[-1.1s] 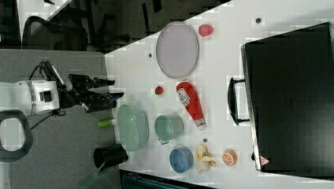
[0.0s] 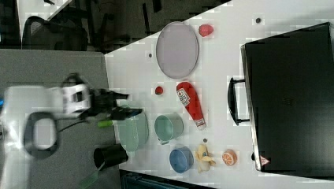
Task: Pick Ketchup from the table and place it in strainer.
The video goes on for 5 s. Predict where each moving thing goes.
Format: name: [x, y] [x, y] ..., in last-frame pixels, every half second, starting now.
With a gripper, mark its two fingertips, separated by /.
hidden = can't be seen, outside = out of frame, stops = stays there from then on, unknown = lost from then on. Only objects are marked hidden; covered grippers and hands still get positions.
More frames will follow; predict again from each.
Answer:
red ketchup bottle: [191, 103] [191, 103] [191, 103] [191, 103] [188, 104] [184, 105] [180, 107] [153, 109] [120, 114] [110, 127] [119, 127]
black robot gripper: [129, 96]/[142, 111] [158, 97]/[166, 102] [176, 94]/[181, 95] [189, 99]/[194, 101] [191, 102]/[196, 104] [188, 103]/[193, 105] [184, 104]/[189, 106] [158, 107]/[163, 108] [126, 114]/[130, 114] [115, 128]/[119, 128] [121, 131]/[125, 131]

